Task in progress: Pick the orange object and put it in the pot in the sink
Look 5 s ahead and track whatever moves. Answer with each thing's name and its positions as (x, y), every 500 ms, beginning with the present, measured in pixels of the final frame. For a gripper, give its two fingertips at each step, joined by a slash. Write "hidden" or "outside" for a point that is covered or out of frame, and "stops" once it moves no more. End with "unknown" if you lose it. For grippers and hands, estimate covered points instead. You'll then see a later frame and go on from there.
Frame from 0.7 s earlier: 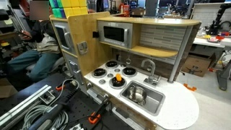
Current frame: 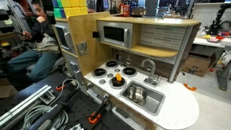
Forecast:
gripper: (53, 24)/(52, 25) (84, 39)/(83, 35) (88, 39)/(82, 37) (102, 37)/(86, 37) (107, 37)/(88, 38) (117, 42)/(101, 43) (119, 64)/(107, 61) (121, 65)/(107, 65) (126, 66)/(111, 68) (125, 67)/(110, 70) (121, 71)/(108, 74)

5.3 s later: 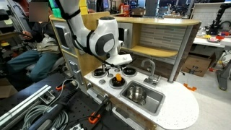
orange toy food: (118, 78) (118, 78) (118, 78) (118, 78) (119, 77) (127, 75) (137, 82) (140, 91) (139, 95) (138, 97) (135, 97)
gripper: (121, 70)/(109, 74) (122, 71)/(111, 74) (123, 72)/(112, 74) (124, 75)/(114, 77) (120, 76)/(115, 76) (126, 70)/(121, 69) (144, 84)/(138, 82) (143, 91)/(138, 88) (143, 97)/(138, 94) (144, 96)/(138, 93) (146, 95)/(134, 90)

